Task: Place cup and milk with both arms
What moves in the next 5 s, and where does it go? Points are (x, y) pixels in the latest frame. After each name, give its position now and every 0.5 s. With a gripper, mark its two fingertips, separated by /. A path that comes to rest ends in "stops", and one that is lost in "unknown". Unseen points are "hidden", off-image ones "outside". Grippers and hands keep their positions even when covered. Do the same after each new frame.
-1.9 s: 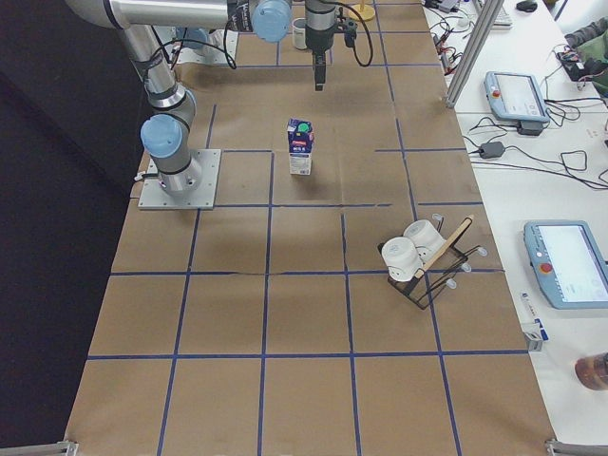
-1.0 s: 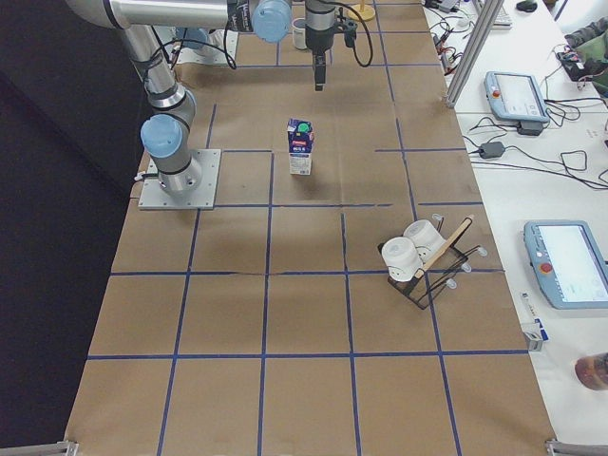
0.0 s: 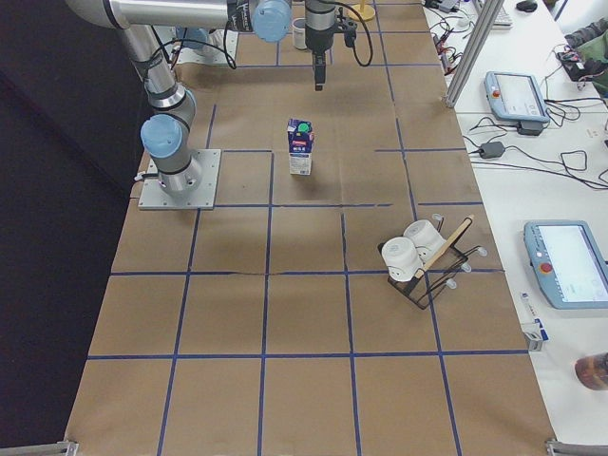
robot's left gripper: outside/(310, 5) outside/(310, 4) outside outside outside outside/(302, 7) (309, 6)/(303, 15) (309, 10)/(303, 19) (309, 16)/(303, 24) (307, 24)/(304, 28) (306, 27)/(306, 28)

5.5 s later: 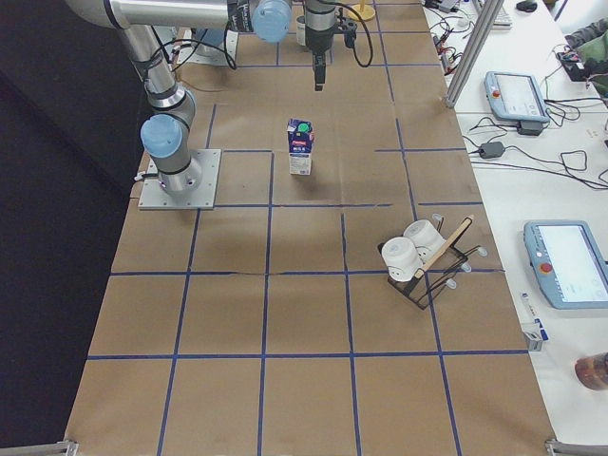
white mug: (307, 30) (322, 37) (336, 45) (349, 61) (362, 78) (363, 83) stops
robot's left gripper: (310, 24)/(310, 25) (324, 25)/(324, 25) (336, 34)/(336, 35) (351, 46)/(352, 46) (362, 66)/(362, 66) (360, 74)/(360, 75) (357, 70)/(359, 75) (343, 37)/(347, 49) outside/(309, 6) outside outside
robot's right gripper: (317, 71)/(318, 90) (317, 71)/(318, 90) (317, 71)/(318, 90) (317, 70)/(318, 90) (317, 71)/(318, 90) (317, 70)/(318, 90) (317, 70)/(318, 90) (317, 70)/(319, 90) (319, 72)/(320, 91) (322, 84)/(322, 105) (318, 101)/(317, 122)

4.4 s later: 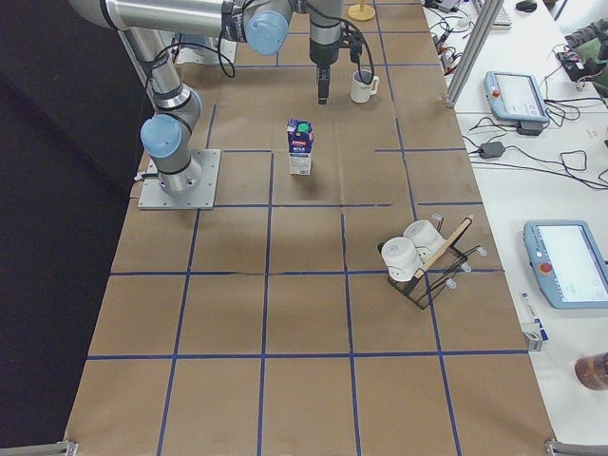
blue and white milk carton: (300, 148) (300, 148) (300, 148) (300, 148) (305, 146) (310, 143) (326, 134) (353, 118) (373, 105) (375, 102) (377, 98)
robot's right gripper: (323, 82)/(322, 103) (318, 97)/(317, 118) (313, 117)/(311, 137) (305, 125)/(302, 145) (303, 129)/(301, 145) (305, 134)/(304, 142) (319, 122)/(318, 130) (349, 110)/(349, 118) (380, 83)/(381, 89) (383, 76)/(385, 82) (382, 83)/(385, 89)

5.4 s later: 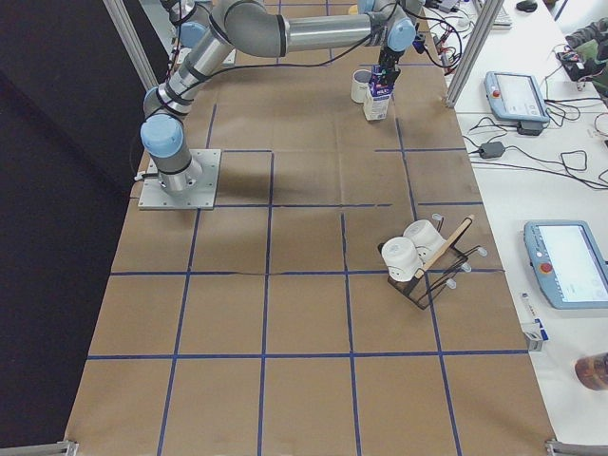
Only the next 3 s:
robot's right gripper: (381, 82)/(383, 88) (380, 79)/(384, 88) (382, 63)/(390, 78) (370, 55)/(378, 72) (332, 59)/(333, 77) (312, 66)/(312, 84) (314, 69)/(313, 88)

